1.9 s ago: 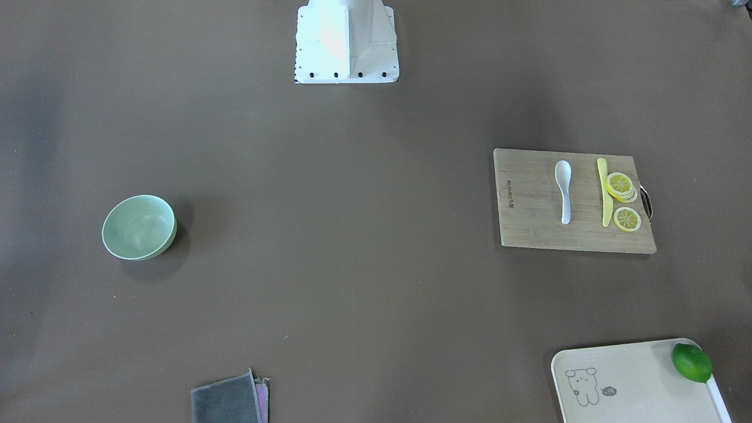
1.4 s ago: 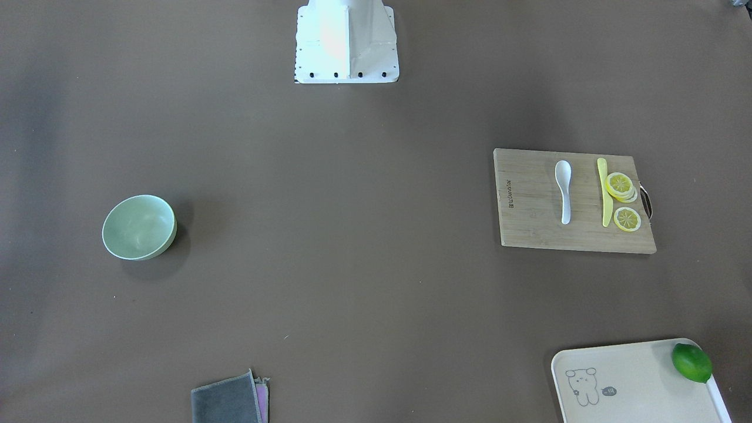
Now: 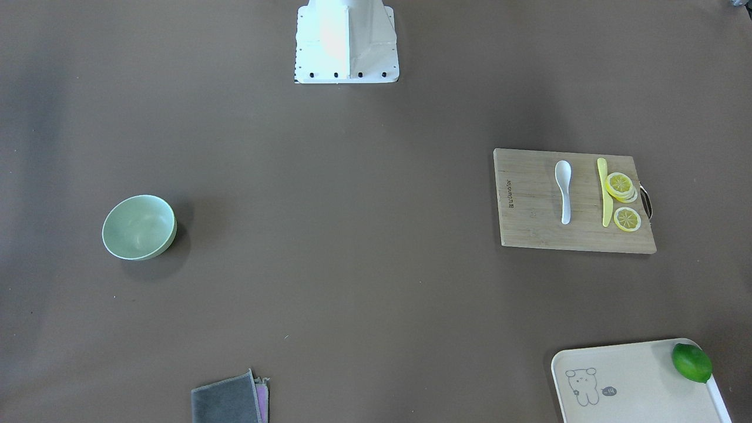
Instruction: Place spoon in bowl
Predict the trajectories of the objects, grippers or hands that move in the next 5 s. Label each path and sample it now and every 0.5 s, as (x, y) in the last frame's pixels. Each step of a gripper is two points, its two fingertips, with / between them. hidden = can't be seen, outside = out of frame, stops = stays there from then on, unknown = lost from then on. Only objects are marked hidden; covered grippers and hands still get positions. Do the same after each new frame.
light green bowl: (139, 227) (139, 227) (139, 227) (139, 227) (139, 227) (139, 227) (139, 227) (143, 224) (172, 215) (230, 202) (288, 189)
robot's left gripper: outside outside outside (743, 157)/(699, 156) (671, 167)/(630, 167) (642, 169)/(602, 169) (633, 168)/(593, 167) (617, 165)/(580, 165) (589, 161)/(559, 162) (588, 170)/(564, 169) (584, 186)/(561, 185)
robot's right gripper: outside outside outside (65, 192)/(16, 198) (106, 218)/(60, 223) (119, 222)/(75, 227) (123, 222)/(90, 226) (113, 224)/(110, 225) (145, 223)/(143, 223) (235, 208)/(233, 208) (286, 188)/(284, 188)

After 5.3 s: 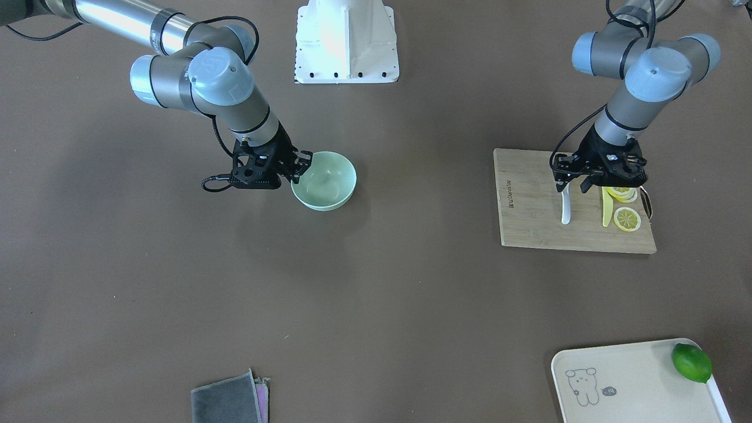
white spoon: (564, 189) (564, 189) (565, 189) (550, 189) (494, 189) (443, 190) (395, 192) (347, 194) (331, 194) stops
robot's left gripper: (581, 190)/(559, 189) (578, 197)/(557, 196) (571, 198)/(560, 198) (566, 197)/(559, 197) (518, 199)/(511, 199) (418, 187)/(411, 187) (352, 196)/(345, 197) (356, 199)/(337, 200) (476, 193)/(435, 190) (667, 200)/(622, 188) outside
robot's right gripper: (298, 181)/(296, 181) (303, 177)/(301, 177) (303, 177)/(301, 177) (306, 176)/(300, 176) (295, 186)/(258, 187) (206, 208)/(161, 214) (156, 215)/(110, 223) (149, 214)/(103, 222) (108, 222)/(59, 231) outside outside

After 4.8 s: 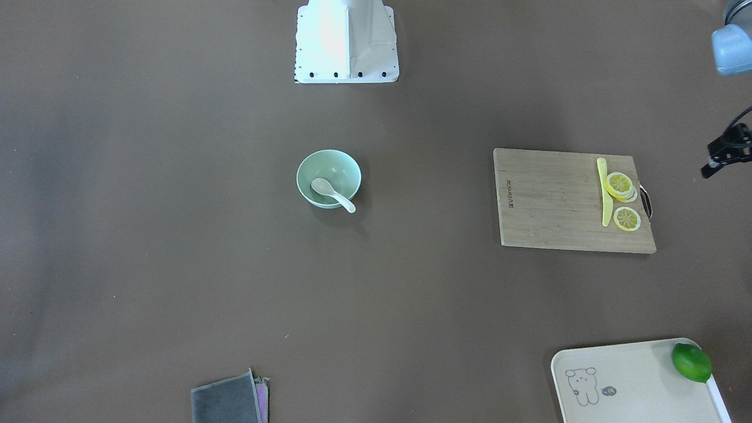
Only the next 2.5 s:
robot's left gripper: outside/(704, 175) outside outside stops

